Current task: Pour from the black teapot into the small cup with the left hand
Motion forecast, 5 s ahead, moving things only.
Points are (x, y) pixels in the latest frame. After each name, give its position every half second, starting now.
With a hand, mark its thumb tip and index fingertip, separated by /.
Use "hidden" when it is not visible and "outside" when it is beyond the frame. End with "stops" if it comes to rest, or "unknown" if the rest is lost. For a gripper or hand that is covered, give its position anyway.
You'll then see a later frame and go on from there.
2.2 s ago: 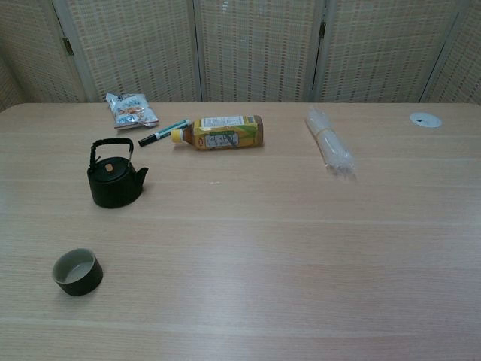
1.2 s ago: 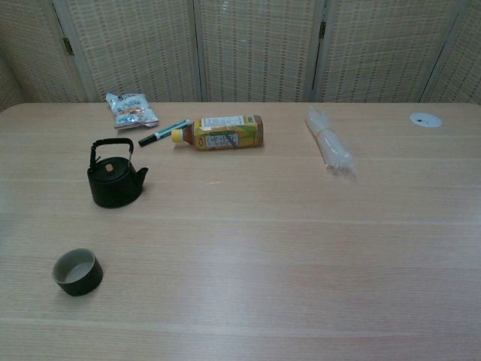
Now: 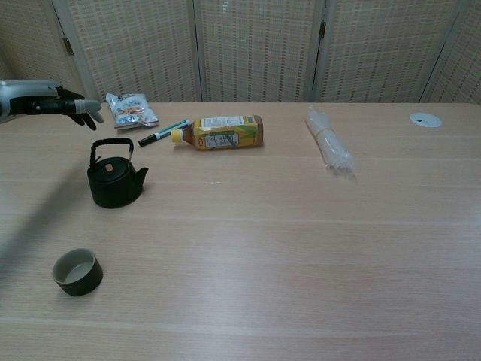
black teapot: (116, 178) (116, 178) (116, 178) (116, 178) (115, 184) (113, 191) (113, 191) (113, 191) (113, 191) (116, 185) (118, 182)
five-fingered robot hand: (100, 105)/(102, 122) (111, 114)/(107, 130) (125, 126)/(118, 141) (133, 121)/(126, 137) (127, 124)/(123, 141) (115, 139)/(118, 146) (94, 178)/(118, 147) (91, 198)/(122, 157) (100, 205)/(128, 165) (99, 196)/(125, 157) (89, 195)/(118, 157)

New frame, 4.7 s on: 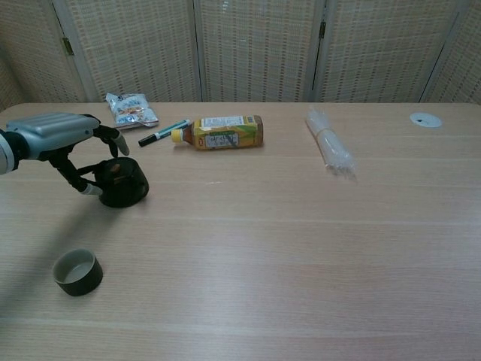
black teapot: (118, 182) (117, 182) (117, 182) (117, 182) (117, 182) (117, 182) (117, 182) (117, 184) (116, 184) (112, 185) (106, 187)
five-fingered robot hand: (101, 193)/(127, 154) (80, 196)/(111, 159) (70, 213)/(103, 178) (71, 219)/(101, 183) (72, 224)/(101, 185) (74, 229)/(102, 197) (77, 232)/(101, 204) (85, 228)/(87, 207) (96, 217)/(76, 196) (104, 203)/(74, 176) (118, 183)/(74, 161)

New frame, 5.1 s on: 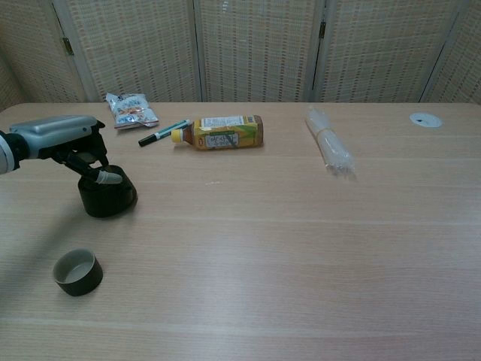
black teapot: (105, 187) (99, 179) (90, 167) (76, 163) (52, 170) (39, 177) (32, 184) (22, 196) (21, 204) (32, 206) (34, 208)
five-fingered robot hand: (121, 179)/(74, 158) (116, 159)/(64, 144) (107, 142)/(54, 131) (93, 136)/(40, 127) (69, 142)/(16, 131) (56, 149)/(4, 138) (49, 157)/(1, 146) (38, 170)/(0, 159) (39, 182)/(1, 171) (52, 190)/(3, 181) (57, 198)/(6, 189)

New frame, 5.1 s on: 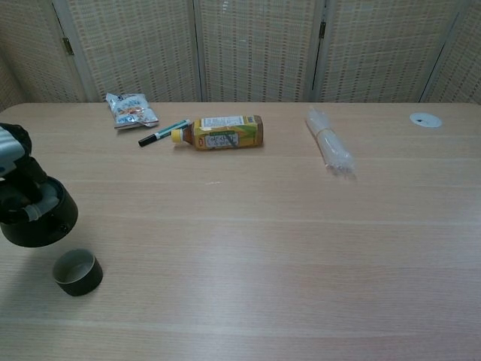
black teapot: (35, 208) (35, 211) (33, 206) (32, 206) (31, 205) (29, 204) (30, 207) (34, 213) (44, 218) (63, 190) (83, 180)
five-fingered robot hand: (58, 200)/(6, 190) (59, 206)/(7, 197) (57, 206)/(7, 197) (57, 207)/(6, 197) (55, 205)/(5, 196) (54, 205)/(4, 196) (54, 207)/(5, 198) (57, 209)/(6, 199) (61, 196)/(7, 189) (71, 147)/(14, 147) (96, 132)/(36, 133)

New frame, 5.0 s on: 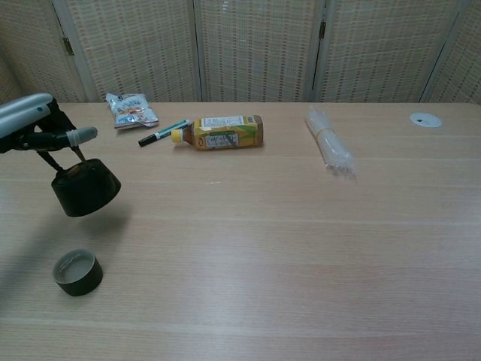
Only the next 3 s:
black teapot: (83, 180) (79, 171) (68, 175) (62, 181) (60, 185) stops
five-fingered robot hand: (96, 132)/(36, 133) (99, 131)/(41, 131) (91, 138)/(36, 139) (90, 149)/(38, 151) (88, 156)/(59, 158) (78, 138)/(65, 137) (3, 153)/(7, 130)

